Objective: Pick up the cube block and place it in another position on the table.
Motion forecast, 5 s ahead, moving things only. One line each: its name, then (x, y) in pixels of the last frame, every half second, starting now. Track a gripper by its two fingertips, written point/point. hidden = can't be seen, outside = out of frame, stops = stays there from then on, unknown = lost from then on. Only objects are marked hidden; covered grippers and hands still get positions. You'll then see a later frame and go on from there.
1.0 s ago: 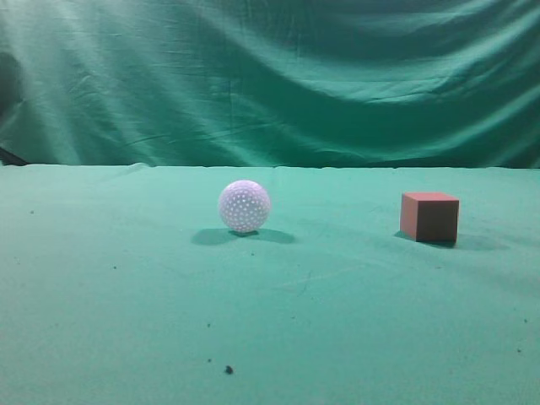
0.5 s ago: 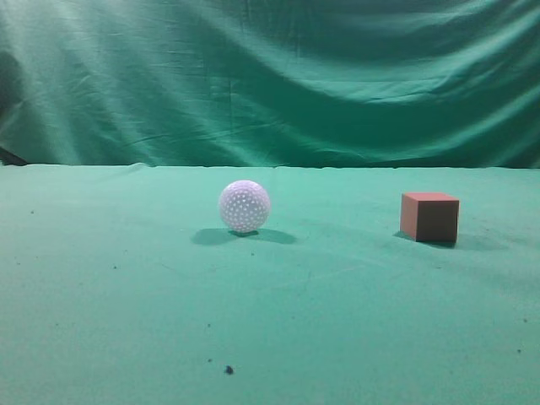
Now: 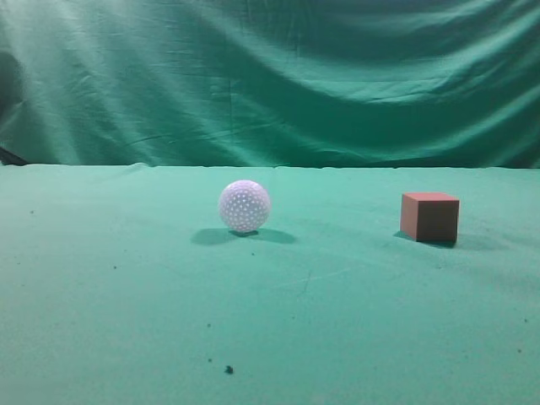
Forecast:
red-brown cube block: (429, 217) (429, 217) (429, 217) (429, 217) (429, 217) (429, 217) (427, 209) (408, 188) (389, 167) (382, 182) (382, 183)
black robot gripper: outside outside outside outside (463, 127)/(497, 130) (393, 183)/(470, 179) (412, 214)/(456, 211) (394, 194)/(432, 191) (375, 174)/(408, 170) (358, 179)/(425, 176) (439, 25)/(451, 25)

